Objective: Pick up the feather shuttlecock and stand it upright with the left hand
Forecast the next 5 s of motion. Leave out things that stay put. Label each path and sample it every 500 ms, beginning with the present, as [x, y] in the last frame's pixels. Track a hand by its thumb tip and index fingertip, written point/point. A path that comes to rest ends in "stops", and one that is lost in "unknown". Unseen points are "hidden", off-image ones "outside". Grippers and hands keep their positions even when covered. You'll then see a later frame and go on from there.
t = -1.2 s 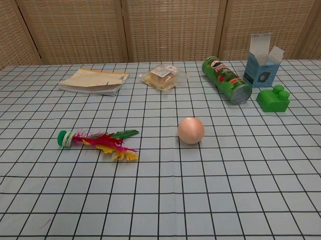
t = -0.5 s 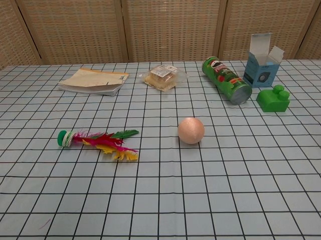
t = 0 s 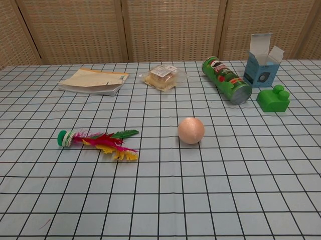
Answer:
colorful feather shuttlecock: [99, 143] [99, 143] [99, 143] [99, 143] [99, 143] [99, 143] [99, 143] [99, 141] [97, 136] [92, 122] [92, 104]
left robot hand: outside [0, 111]/[9, 87] [65, 131]/[76, 116] [102, 147]/[111, 134] [119, 151]/[124, 141] [123, 154]/[127, 145] [125, 150]/[129, 145] [125, 143]/[128, 141] [118, 130]/[122, 127] [100, 104]/[105, 99] [80, 76]/[85, 71]

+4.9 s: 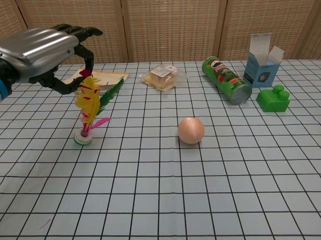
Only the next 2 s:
colorful feather shuttlecock: [92, 106] [89, 95] [94, 101] [80, 106] [71, 107]
left robot hand: [83, 79]/[88, 74] [69, 66]/[75, 61] [67, 76]/[72, 69] [63, 82]/[68, 76] [46, 92]/[70, 59]

